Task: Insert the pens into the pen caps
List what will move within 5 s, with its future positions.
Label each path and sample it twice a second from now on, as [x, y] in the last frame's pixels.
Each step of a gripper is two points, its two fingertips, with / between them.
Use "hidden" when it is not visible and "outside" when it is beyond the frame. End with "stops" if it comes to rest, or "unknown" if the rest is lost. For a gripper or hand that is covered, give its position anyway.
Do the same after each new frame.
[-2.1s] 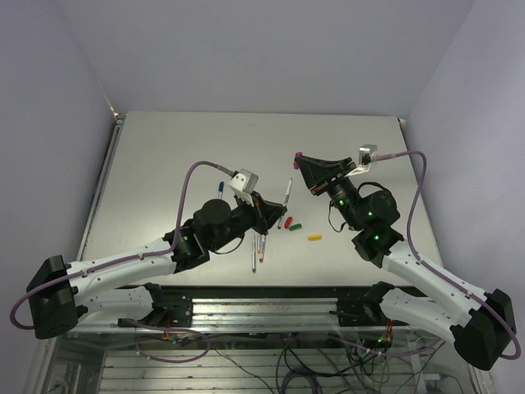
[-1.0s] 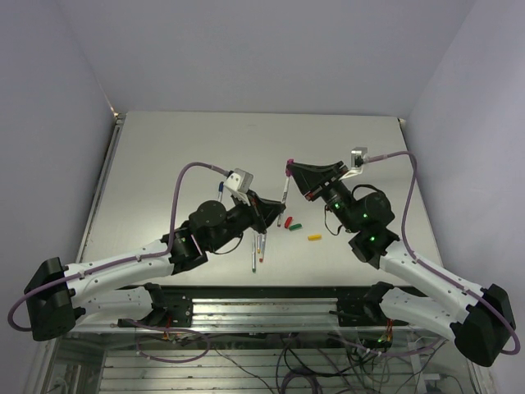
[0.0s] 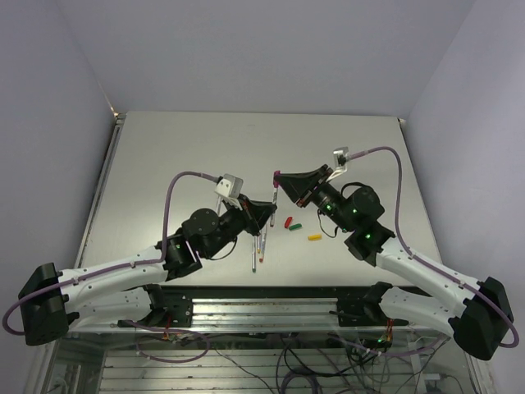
magenta pen cap: [276, 179] [269, 180] [263, 173] [259, 168] hidden hidden hidden hidden hidden [231, 188] [231, 188]
white pen with magenta end: [274, 202] [271, 202] [262, 195] [252, 192] [241, 195] [231, 198] [230, 200] stops
robot's left gripper: [274, 203]/[274, 203] [271, 202]/[271, 202] [262, 197]/[262, 197] [252, 198]/[252, 198] [226, 203]/[226, 203] [232, 199]/[232, 199] [229, 206]/[229, 206] [227, 202]/[234, 202] [224, 189]/[237, 190] [235, 232]/[251, 236] [239, 256]/[255, 261]
robot's right gripper: [276, 177]/[277, 176] [268, 180]/[270, 179] [264, 177]/[266, 176] [266, 184]/[274, 181] [291, 181]/[299, 179] [293, 184]/[301, 183] [292, 185]/[301, 184] [291, 187]/[300, 186] [295, 187]/[303, 186] [311, 184]/[328, 189] [315, 193]/[329, 197]

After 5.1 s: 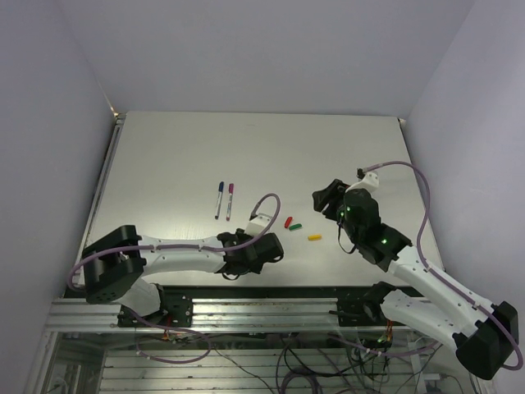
white pen with green end: hidden hidden hidden hidden [246, 243] [247, 242] [235, 248] stops
robot's left gripper: [241, 256]/[256, 261] [244, 256]/[259, 262] [240, 254]/[253, 258] [243, 252]/[247, 253] [242, 248]/[242, 248] [243, 247]/[243, 247] [233, 252]/[233, 252] [231, 252]/[231, 252] [232, 252]/[232, 252] stops
robot's right gripper: [315, 193]/[329, 198] [314, 195]/[327, 199] [313, 195]/[326, 199] [313, 196]/[326, 200] [311, 205]/[322, 209] [301, 225]/[311, 228] [292, 225]/[302, 228] [290, 222]/[298, 225] [292, 226]/[300, 229] [292, 224]/[300, 227] [292, 219]/[302, 224]

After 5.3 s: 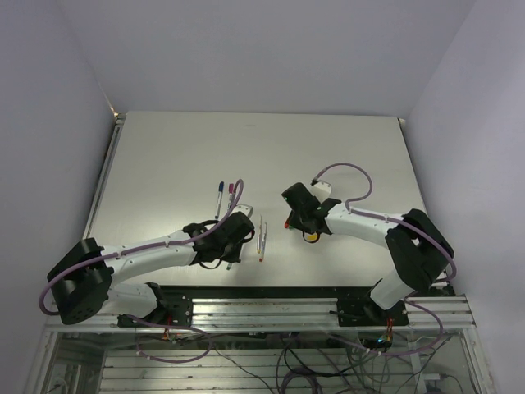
green pen cap: [295, 227] [295, 227] [295, 227] [296, 226] hidden hidden [298, 175] [296, 169] [293, 167] stops
white pen with green end: [236, 250] [236, 250] [236, 250] [235, 250] [235, 248] [249, 234] [271, 212] [281, 204] stops
robot's left gripper: [236, 253]/[236, 253] [235, 253]/[235, 253] [235, 253]/[235, 253] [235, 253]/[235, 253] [235, 253]/[235, 253] [244, 236]/[244, 236] [272, 213]/[272, 213] [281, 208]/[281, 208] stops
robot's right gripper: [292, 221]/[302, 225] [291, 221]/[300, 225] [293, 223]/[301, 226] [292, 221]/[299, 223] [295, 220]/[297, 221] [303, 193]/[305, 193] [301, 175]/[302, 175] [296, 164]/[298, 164] [295, 162]/[296, 162] stops

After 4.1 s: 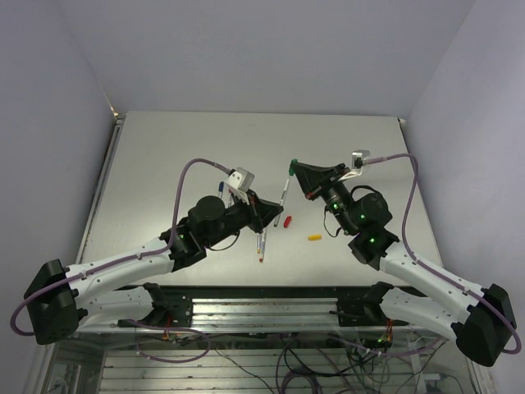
green pen cap: [293, 167] [291, 169] [290, 170] [290, 170] [290, 169] [289, 172] [288, 172] [285, 175] [280, 181] [276, 182] [273, 185]
white pen with green end: [282, 201] [282, 201] [281, 203] [281, 203] [280, 204] [280, 204] [279, 204] [279, 204] [276, 203] [273, 204] [269, 205]
robot's left gripper: [281, 207]/[281, 207] [281, 206]/[281, 206] [280, 209]/[280, 209] [280, 209]/[280, 209] [278, 210]/[278, 210] [278, 210]/[278, 210] [278, 210]/[278, 210] [277, 209]/[277, 209] [275, 207]/[275, 207] [272, 206]/[272, 206] [267, 206]/[267, 206]
robot's right gripper: [294, 163]/[296, 162] [292, 164]/[293, 164] [292, 166]/[293, 165] [292, 166]/[293, 165] [292, 165]/[293, 164] [290, 168]/[291, 168] [289, 168]/[290, 168] [287, 171]/[288, 170] [280, 178]/[281, 178] [277, 180]/[278, 180] [272, 184]/[273, 184]

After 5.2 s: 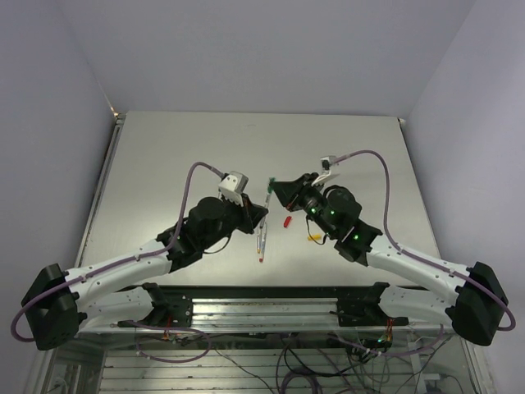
green pen cap: [271, 185] hidden hidden hidden hidden hidden hidden [244, 189] stops
white pen with green end: [267, 204] [251, 207] [242, 206] stops
robot's left gripper: [265, 207]/[265, 207] [251, 205]/[251, 205] [240, 207]/[240, 207] [240, 203]/[240, 203] [237, 206]/[242, 206] [236, 197]/[245, 197] [252, 217]/[262, 219] [252, 231]/[260, 233] [252, 233]/[260, 235] [252, 235]/[259, 237] [249, 237]/[250, 238]
robot's right gripper: [271, 185]/[274, 184] [279, 175]/[296, 174] [309, 168]/[326, 174] [308, 178]/[325, 184] [309, 181]/[325, 186] [310, 182]/[326, 188] [318, 200]/[333, 206] [320, 210]/[334, 216] [319, 211]/[333, 217] stops

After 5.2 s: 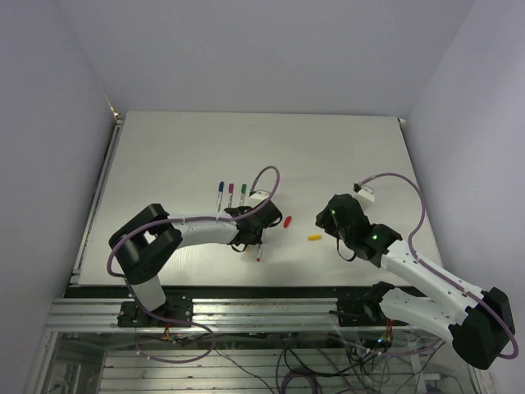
yellow pen cap: [314, 237] [314, 237] [314, 237] [314, 237] [314, 237] [314, 237] [314, 237] [313, 236] hidden [319, 191] [309, 179]
white pen with yellow end: [254, 235] [246, 236] [242, 230] [240, 229] [239, 231] [239, 233] [239, 234] [239, 232] [242, 230] [259, 224] [280, 220]
robot's left gripper: [250, 238]/[250, 238] [240, 240]/[240, 240] [240, 227]/[240, 227] [238, 231]/[238, 231] [238, 234]/[238, 234] [237, 236]/[237, 236] [237, 237]/[237, 237] [237, 235]/[237, 235] [242, 233]/[242, 233] [259, 228]/[259, 228] [279, 226]/[279, 226]
robot's right gripper: [319, 215]/[330, 222] [316, 236]/[327, 243] [306, 229]/[322, 239] [308, 228]/[322, 238] [307, 232]/[320, 242] [308, 232]/[318, 242] [312, 235]/[317, 241] [312, 238]/[313, 239] [320, 227]/[321, 228] [319, 193]/[321, 194] [309, 180]/[311, 181]

